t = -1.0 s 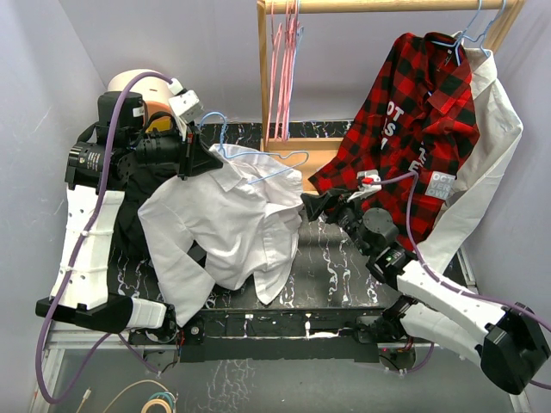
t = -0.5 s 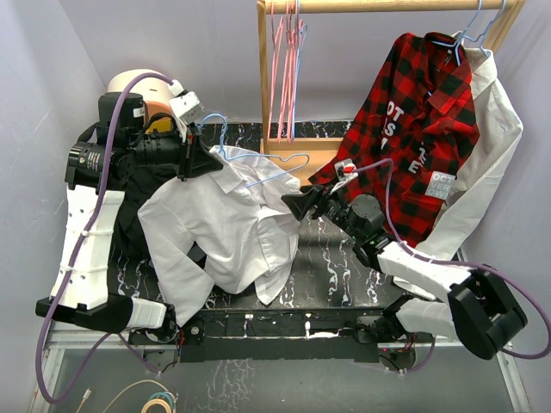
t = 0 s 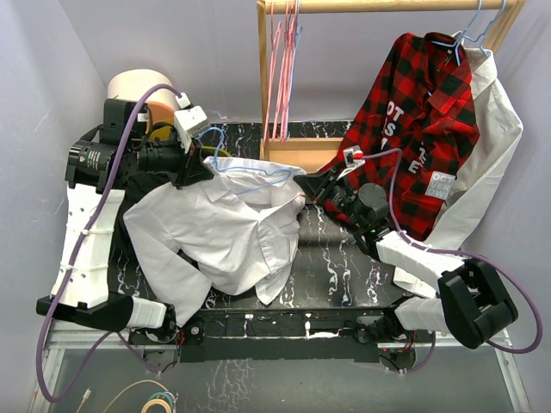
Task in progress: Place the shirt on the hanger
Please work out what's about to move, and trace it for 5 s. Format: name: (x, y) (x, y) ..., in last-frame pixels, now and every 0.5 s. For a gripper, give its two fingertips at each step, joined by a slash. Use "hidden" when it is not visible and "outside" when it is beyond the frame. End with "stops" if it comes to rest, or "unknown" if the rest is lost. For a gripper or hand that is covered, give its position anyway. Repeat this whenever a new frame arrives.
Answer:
white shirt: (214, 234) (213, 237) (215, 225) (217, 234) (221, 232) (223, 229) (221, 240) (221, 244) (223, 244) (221, 243) (239, 245)
blue wire hanger: (220, 177) (223, 183) (223, 171) (221, 189) (221, 184) (221, 181) (224, 196) (226, 203) (230, 201) (233, 197) (263, 211)
robot's left gripper: (213, 172)/(214, 174) (213, 185)/(215, 187) (216, 160)/(217, 162) (208, 189)/(209, 192) (218, 182)/(219, 185) (207, 177)/(208, 180) (215, 195)/(216, 198) (220, 197)/(221, 200) (224, 193)/(224, 195) (224, 187)/(225, 193) (199, 172)/(217, 200)
robot's right gripper: (295, 175)/(296, 175) (273, 177)/(274, 176) (243, 199)/(244, 198) (257, 243)/(261, 193) (263, 285)/(263, 243) (260, 257)/(284, 221) (288, 205)/(304, 169) (270, 210)/(270, 196) (263, 209)/(263, 207) (246, 204)/(247, 202) (287, 227)/(288, 225)

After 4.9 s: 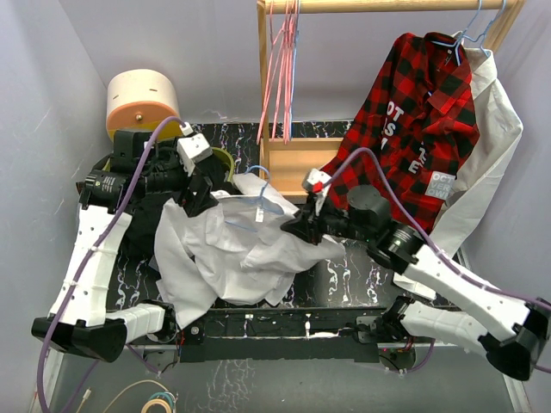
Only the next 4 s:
white shirt: (235, 246) (261, 240) (301, 211) (333, 164) (346, 134) (348, 125) (346, 138) (347, 142) (348, 145)
blue wire hanger: (257, 213) (302, 204) (354, 173) (390, 98) (405, 58) (404, 40) (393, 55) (397, 59) (399, 61)
robot's left gripper: (201, 174)/(219, 202) (188, 139)/(212, 170) (174, 142)/(200, 165) (140, 149)/(176, 162) (122, 158)/(161, 161) stops
robot's right gripper: (280, 225)/(281, 223) (316, 226)/(318, 225) (361, 182)/(363, 182) (392, 112)/(395, 112) (406, 72)/(409, 72) (405, 56)/(407, 56) (395, 72)/(397, 72) (398, 76)/(400, 76) (398, 82)/(404, 81)

